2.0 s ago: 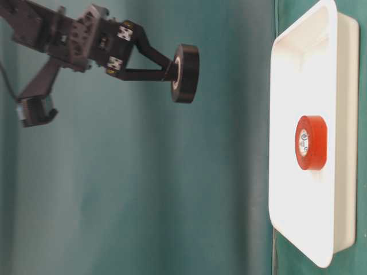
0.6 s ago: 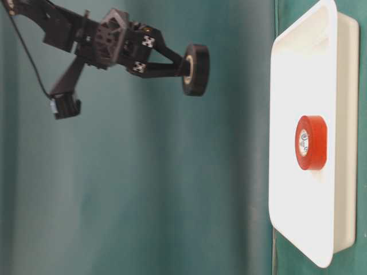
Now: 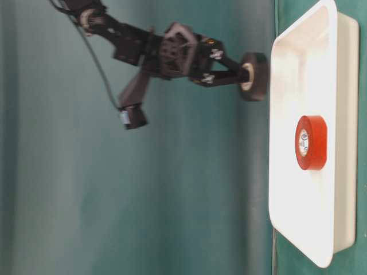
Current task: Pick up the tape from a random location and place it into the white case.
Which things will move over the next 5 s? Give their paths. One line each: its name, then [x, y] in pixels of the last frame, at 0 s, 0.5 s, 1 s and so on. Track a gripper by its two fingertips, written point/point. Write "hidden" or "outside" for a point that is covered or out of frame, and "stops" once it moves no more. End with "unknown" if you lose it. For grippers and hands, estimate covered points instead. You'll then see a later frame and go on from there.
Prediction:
black tape roll: [253, 77] [265, 76] [277, 76] [288, 75] [308, 75] stops
right gripper: [256, 78]/[254, 73] [267, 77]/[266, 72] [279, 77]/[277, 72] [291, 76]/[289, 71] [294, 73]/[292, 71] [244, 66]/[243, 64] [220, 72]/[220, 67] [212, 85]/[216, 78] outside outside outside

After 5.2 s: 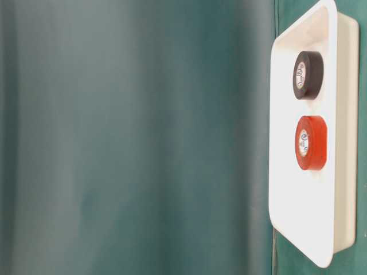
left gripper: outside outside outside outside [149, 268]/[140, 264] [146, 155]/[138, 150] [163, 99]/[151, 90] [216, 134]/[196, 109] [237, 145]/[214, 115] [248, 149]/[223, 117] [262, 148]/[236, 117]

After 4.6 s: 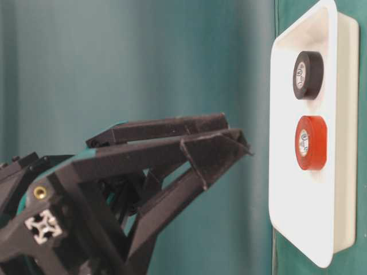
blue tape roll: hidden hidden hidden hidden hidden hidden hidden hidden hidden [187, 194] [73, 207]
left gripper: [250, 150]/[225, 117] [266, 147]/[239, 116] outside outside outside outside outside outside outside [192, 190]/[183, 168] [80, 202]/[74, 179]

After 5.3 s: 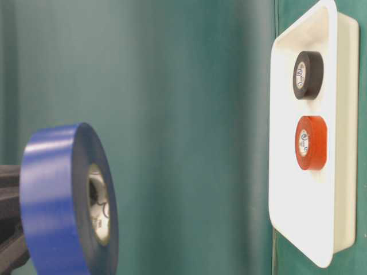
blue tape roll: [69, 207] [69, 209] [79, 203] [107, 200] [136, 200] [146, 201] [150, 201] [153, 203] [184, 203] [232, 203] [280, 203]
left gripper: [76, 202]/[71, 179] [75, 204]/[71, 181] [85, 199]/[80, 178] [112, 200]/[108, 185] [139, 204]/[137, 195] [149, 206]/[146, 199] [153, 206]/[151, 199] [156, 208]/[154, 201] [188, 207]/[185, 202] [236, 207]/[234, 202] [284, 207]/[282, 202]

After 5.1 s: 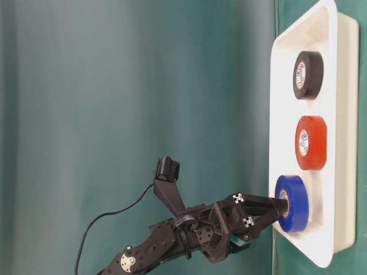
blue tape roll: [292, 203] [294, 203] [314, 195] stops
left gripper: [296, 207]/[294, 202] [298, 206]/[296, 201] [304, 206]/[302, 203] [261, 202]/[258, 197] [251, 203]/[242, 196] [262, 206]/[243, 196] [183, 255]/[174, 236] outside outside outside outside

